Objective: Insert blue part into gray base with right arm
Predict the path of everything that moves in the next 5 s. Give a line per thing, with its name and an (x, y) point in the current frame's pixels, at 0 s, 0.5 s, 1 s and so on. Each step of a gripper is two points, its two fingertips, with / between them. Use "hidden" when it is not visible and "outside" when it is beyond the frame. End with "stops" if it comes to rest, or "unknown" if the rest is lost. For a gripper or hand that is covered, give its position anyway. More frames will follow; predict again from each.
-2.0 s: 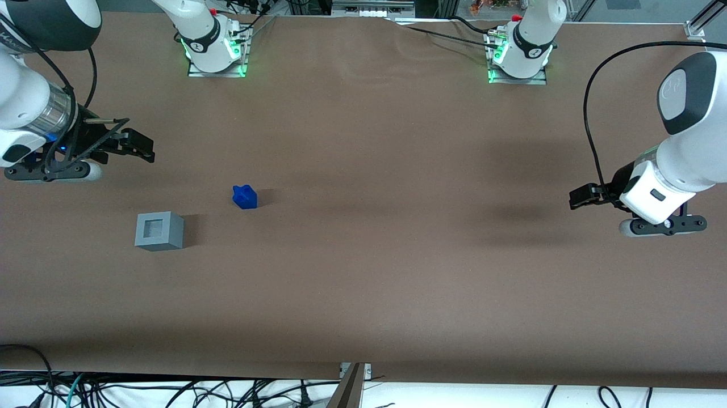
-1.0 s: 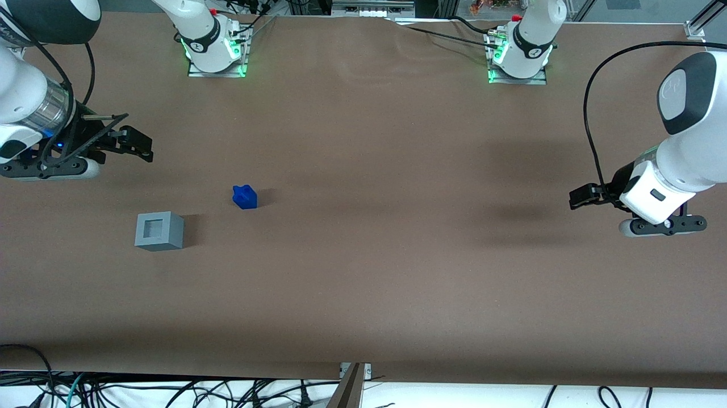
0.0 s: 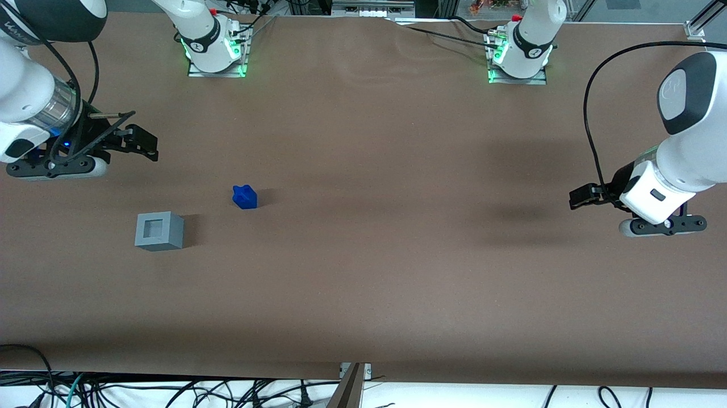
blue part: (245, 197) (245, 197) (245, 197) (245, 197) (245, 197) (245, 197) (245, 197) (223, 201) (189, 207) (155, 213) (141, 223)
gripper: (110, 160)/(154, 157) (112, 160)/(156, 157) (151, 174)/(191, 173) (205, 196)/(240, 199) (222, 203)/(253, 205) (229, 198)/(258, 201) (232, 195)/(259, 198) (239, 196)/(255, 198) (216, 203)/(232, 204) (143, 212)/(163, 210) (133, 225)/(151, 221)

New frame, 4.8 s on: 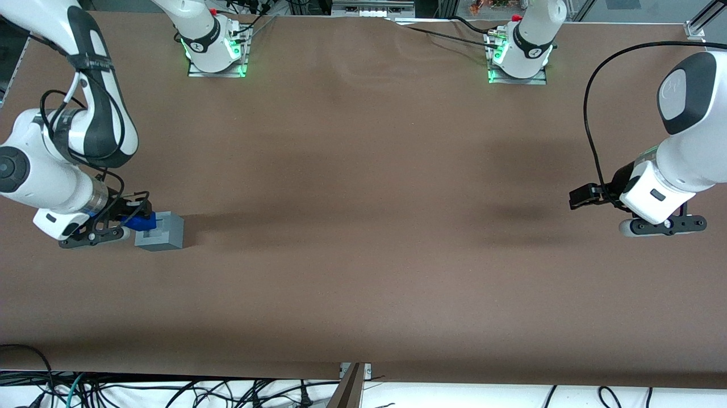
gripper: (129, 220)/(148, 217) (135, 230)/(153, 226) (134, 231)/(152, 228) (135, 231)/(152, 228) (132, 229)/(149, 227) (132, 224)/(149, 223) (134, 223)/(150, 222) (137, 223)/(153, 222) (140, 230)/(157, 229) (141, 232)/(158, 230) (121, 238)/(155, 235)

